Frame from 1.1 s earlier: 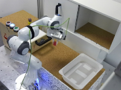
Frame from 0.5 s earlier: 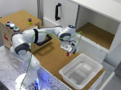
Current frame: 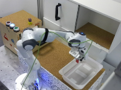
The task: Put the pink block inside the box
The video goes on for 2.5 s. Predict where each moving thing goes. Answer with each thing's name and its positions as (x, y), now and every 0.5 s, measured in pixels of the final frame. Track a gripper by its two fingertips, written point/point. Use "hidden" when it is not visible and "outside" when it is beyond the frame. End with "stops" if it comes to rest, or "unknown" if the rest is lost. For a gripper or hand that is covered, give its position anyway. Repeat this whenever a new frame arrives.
pink block: (77, 61) (79, 63) (80, 65) (80, 66) (80, 66) (80, 67)
gripper: (80, 59)/(77, 57) (84, 62)/(81, 60) (82, 65)/(80, 63) (82, 65)/(79, 63) (83, 65)/(80, 63) (85, 61)/(79, 59)

